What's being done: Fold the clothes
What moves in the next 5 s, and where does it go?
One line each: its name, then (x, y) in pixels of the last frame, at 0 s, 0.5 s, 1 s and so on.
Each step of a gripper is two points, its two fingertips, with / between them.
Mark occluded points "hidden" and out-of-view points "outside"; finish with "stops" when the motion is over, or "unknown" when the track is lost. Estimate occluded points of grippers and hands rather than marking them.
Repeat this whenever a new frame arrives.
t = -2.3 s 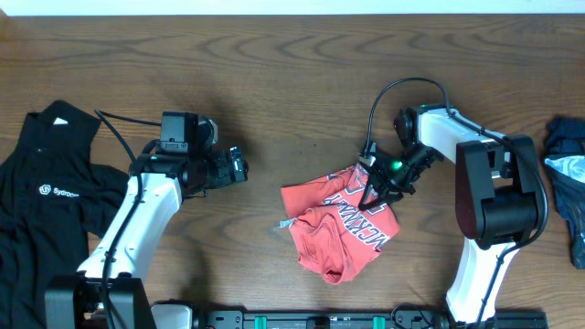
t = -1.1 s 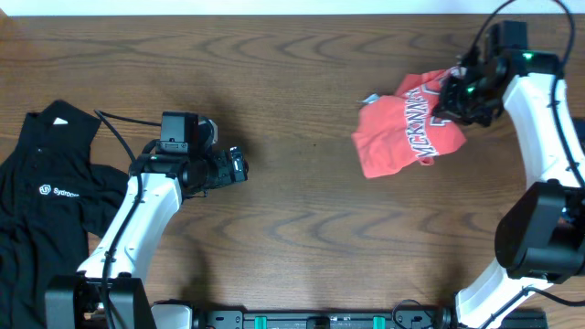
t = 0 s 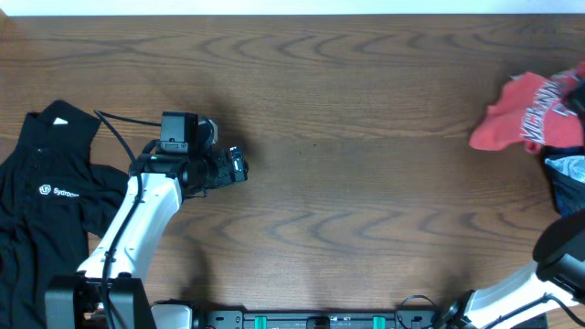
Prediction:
red printed t-shirt: (533, 111) (565, 141) (577, 158) (577, 164) (576, 170) (576, 179) (576, 184) stops
robot's right gripper: (576, 104)/(578, 106) outside outside outside outside outside outside outside outside outside outside

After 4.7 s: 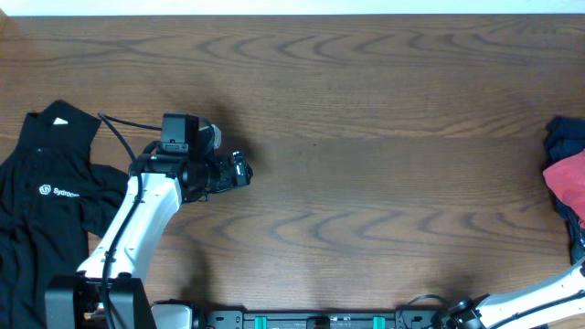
red printed t-shirt: (576, 184) (576, 185) (576, 186) (578, 186) (580, 196) (582, 213) (583, 219) stops

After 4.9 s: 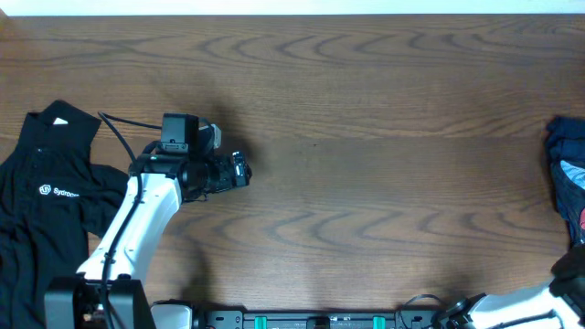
robot's left gripper: (212, 183)/(249, 172) (146, 128)/(200, 118) (110, 141)/(171, 129) (109, 141)/(170, 128) (109, 142)/(170, 129) (84, 117)/(150, 104) (57, 203)/(125, 193) (98, 195)/(150, 183) (115, 181)/(159, 170) (132, 176)/(169, 167) (136, 176)/(173, 167)

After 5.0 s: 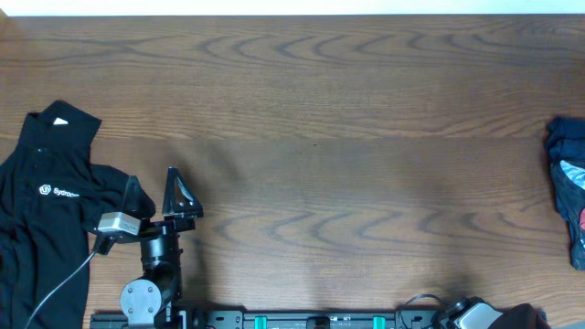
robot's left gripper: (136, 176)/(173, 167) (155, 193)/(189, 178) stops
robot's right gripper: outside outside outside outside outside outside/(578, 4) (405, 18)/outside (457, 74)/(543, 48) (471, 157)/(543, 156) (446, 179)/(505, 178) (426, 181)/(479, 177)

